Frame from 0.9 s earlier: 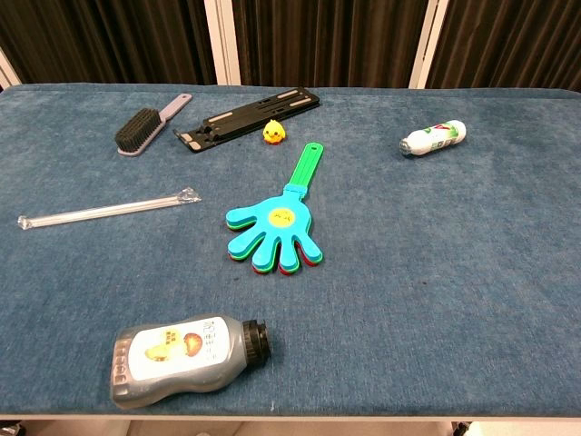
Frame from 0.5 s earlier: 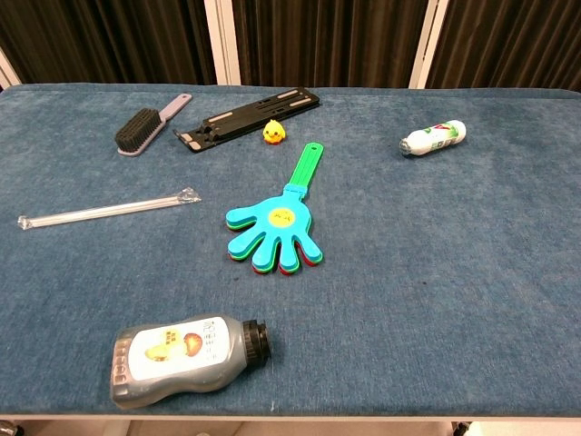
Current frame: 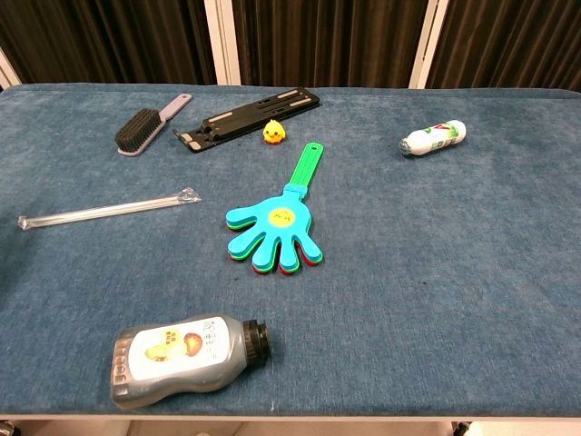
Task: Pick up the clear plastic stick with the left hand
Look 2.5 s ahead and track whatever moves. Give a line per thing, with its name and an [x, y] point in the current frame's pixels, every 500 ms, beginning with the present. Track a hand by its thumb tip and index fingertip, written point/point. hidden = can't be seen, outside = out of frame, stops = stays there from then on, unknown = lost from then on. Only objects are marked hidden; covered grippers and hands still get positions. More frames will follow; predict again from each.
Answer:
clear plastic stick: [110, 211] [110, 211] [110, 211] [110, 211] [105, 204] [92, 145]
left hand: outside [80, 215]/[98, 181] [96, 224]/[110, 196] [106, 221]/[113, 201] [106, 210]/[111, 197] [86, 150]/[92, 138]

